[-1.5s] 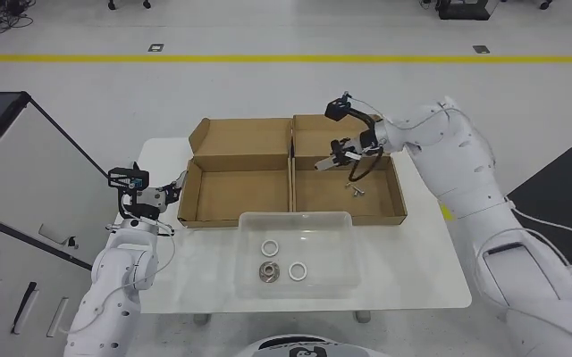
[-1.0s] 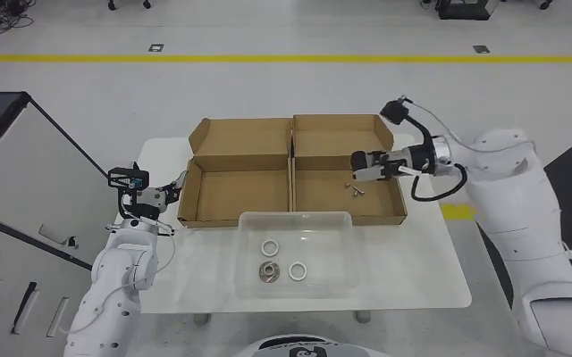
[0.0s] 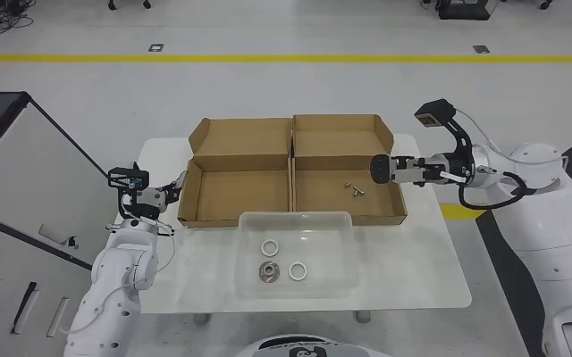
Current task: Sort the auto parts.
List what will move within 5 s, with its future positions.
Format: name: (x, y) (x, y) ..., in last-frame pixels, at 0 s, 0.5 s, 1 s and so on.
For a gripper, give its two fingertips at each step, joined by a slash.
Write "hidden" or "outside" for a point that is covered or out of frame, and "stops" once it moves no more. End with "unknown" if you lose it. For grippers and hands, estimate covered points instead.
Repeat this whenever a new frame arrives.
robot's left gripper: (131, 166)/(189, 174) (184, 147)/(234, 181) (231, 155)/(268, 204) (258, 164)/(284, 218) (287, 185)/(301, 243) (293, 191)/(304, 250) (294, 193)/(304, 248) (294, 193)/(304, 248) (298, 201)/(307, 260) (294, 212)/(302, 267) (298, 219)/(301, 274)

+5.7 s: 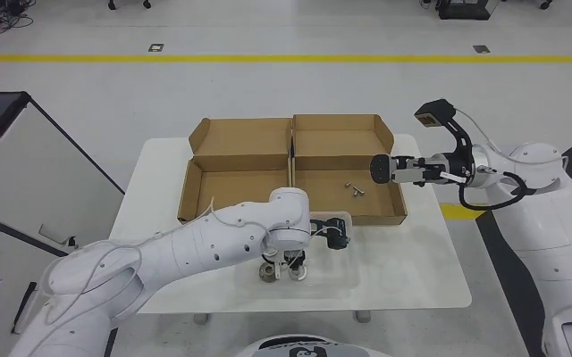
white ring: (298, 271) (298, 271) (298, 271) (298, 271) (298, 271) (297, 271) (297, 270) (301, 257) (311, 236) (304, 215) (313, 208)
robot's left gripper: (295, 224)/(295, 277) (299, 237)/(298, 272) (301, 247)/(300, 272) (297, 251)/(297, 274) (296, 254)/(296, 272) (294, 254)/(294, 271) (295, 263)/(295, 264) (300, 249)/(300, 250) (312, 226)/(312, 227) (308, 204)/(307, 205) (321, 193)/(321, 195)

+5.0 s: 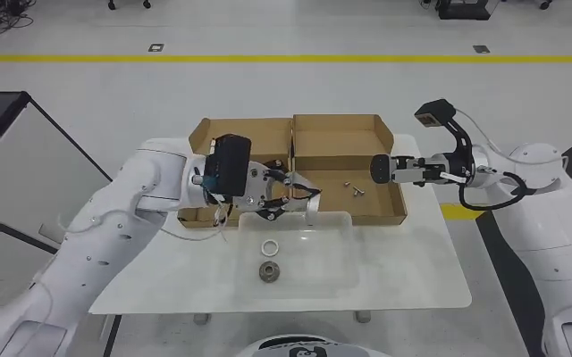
white ring: (313, 208) (308, 215) (281, 234) (265, 211) (271, 191) (247, 169) (206, 160) (229, 163) (197, 164) (173, 159) (194, 155)
robot's left gripper: (321, 193)/(321, 195) (318, 199)/(318, 200) (292, 212)/(292, 214) (270, 199)/(270, 201) (283, 171)/(283, 172) (254, 146)/(254, 148) (202, 131)/(202, 133) (254, 143)/(254, 145) (233, 147)/(233, 149) (172, 124)/(171, 126) (173, 124)/(173, 127)

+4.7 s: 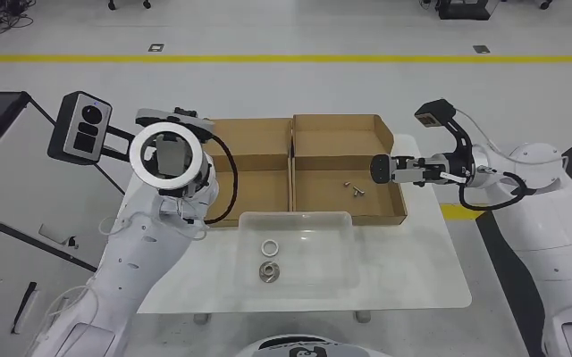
white ring: (165, 155) (213, 154) (293, 118) (291, 109) (287, 111) (282, 129) (277, 145) (271, 158) (265, 171) (260, 181) (258, 189)
robot's left gripper: (173, 124)/(173, 127) (221, 123)/(220, 126) (299, 96)/(299, 98) (304, 72)/(304, 73) (281, 90)/(282, 91) (274, 115)/(275, 116) (275, 139)/(276, 140) (270, 155)/(270, 155) (263, 168)/(263, 169) (259, 177)/(259, 177) (257, 183)/(257, 184)

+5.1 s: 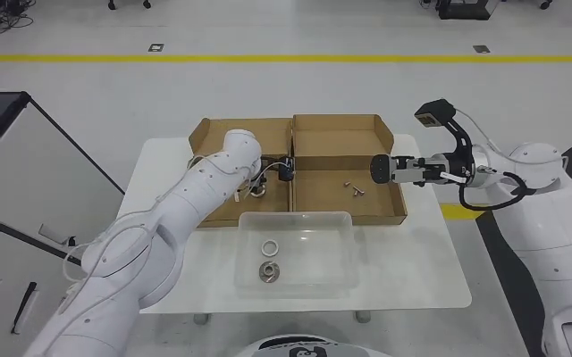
robot's left gripper: (257, 184)/(257, 184) (259, 149)/(259, 188) (267, 121)/(263, 169) (279, 146)/(274, 201) (279, 188)/(272, 237) (280, 186)/(270, 248) (277, 216)/(270, 277) (277, 218)/(272, 276) (271, 224)/(271, 279) (267, 228)/(268, 282) (266, 232)/(265, 287)

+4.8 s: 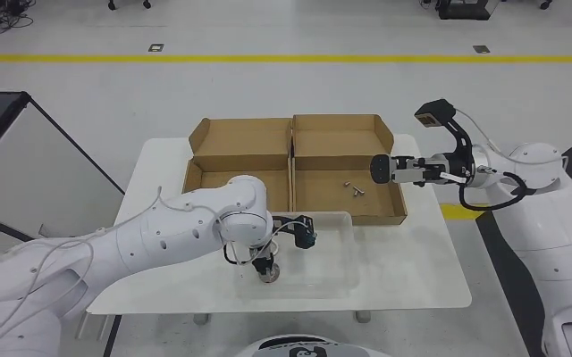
robot's left gripper: (266, 230)/(266, 285) (267, 241)/(265, 288) (270, 250)/(268, 291) (268, 256)/(268, 290) (269, 259)/(269, 288) (267, 256)/(268, 289) (267, 255)/(267, 286) (266, 258)/(267, 284) (267, 259)/(267, 284) (268, 258)/(268, 282) (269, 264)/(269, 279)

